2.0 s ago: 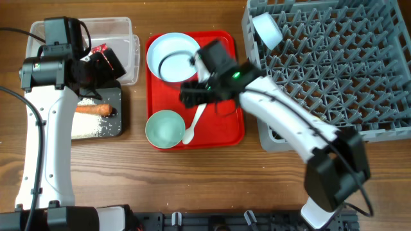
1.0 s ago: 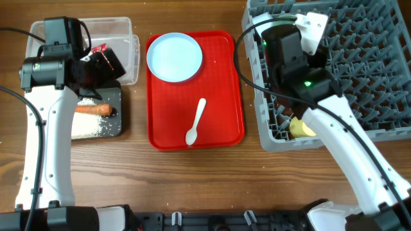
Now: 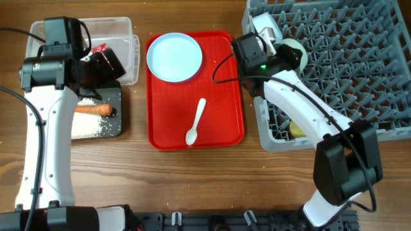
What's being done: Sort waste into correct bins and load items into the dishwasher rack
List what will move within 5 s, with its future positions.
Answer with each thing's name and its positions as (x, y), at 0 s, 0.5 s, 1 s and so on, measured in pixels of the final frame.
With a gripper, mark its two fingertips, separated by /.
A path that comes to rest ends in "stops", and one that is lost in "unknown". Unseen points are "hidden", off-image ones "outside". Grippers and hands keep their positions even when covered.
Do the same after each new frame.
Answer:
green bowl: (290, 56) (296, 49) (296, 47) (293, 47) (295, 49) (300, 54) (293, 55) (286, 58) hidden (274, 81) (274, 81)
white plastic spoon: (196, 123) (196, 123) (196, 123) (196, 123) (196, 123) (196, 123) (196, 123) (196, 123) (196, 123) (195, 122) (196, 113)
robot's right gripper: (295, 57)/(300, 53) (269, 66)/(284, 52) (320, 47)/(333, 54) (305, 59)/(307, 60) (337, 54)/(337, 54) (318, 65)/(318, 65) (308, 57)/(308, 57) (276, 79)/(288, 74) (226, 73)/(250, 65) (182, 136)/(201, 138) (181, 132)/(182, 132)

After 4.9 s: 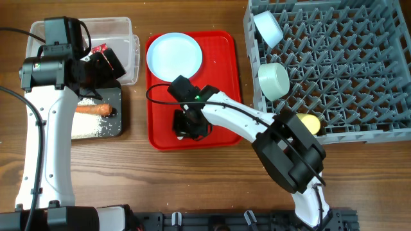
white plastic spoon: (192, 119) (210, 88) hidden (297, 80) stops
light blue plate: (174, 57) (174, 57) (174, 57) (174, 57) (174, 57) (174, 57) (180, 60) (215, 55) (289, 21) (307, 34) (307, 40)
robot's right gripper: (179, 135)/(183, 135) (202, 120)/(202, 120) (280, 72)/(280, 72) (302, 74)/(312, 71) (279, 48)/(295, 47) (187, 64)/(199, 65) (201, 75)/(205, 75) (230, 48)/(230, 48) outside (341, 17)/(341, 16) (325, 7)/(370, 0)

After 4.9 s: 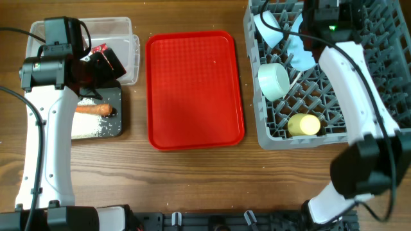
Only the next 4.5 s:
robot's left gripper: (88, 86)/(119, 68) (88, 86)/(119, 68) (88, 86)/(119, 68) (88, 86)/(119, 68) (88, 86)/(119, 68) (79, 63)/(114, 48) (104, 113)/(137, 110) (103, 116)/(137, 115) (109, 123)/(141, 121) (109, 123)/(141, 121)
robot's right gripper: (324, 15)/(361, 7) (272, 68)/(312, 44) (296, 65)/(341, 51) (289, 119)/(325, 113) stops

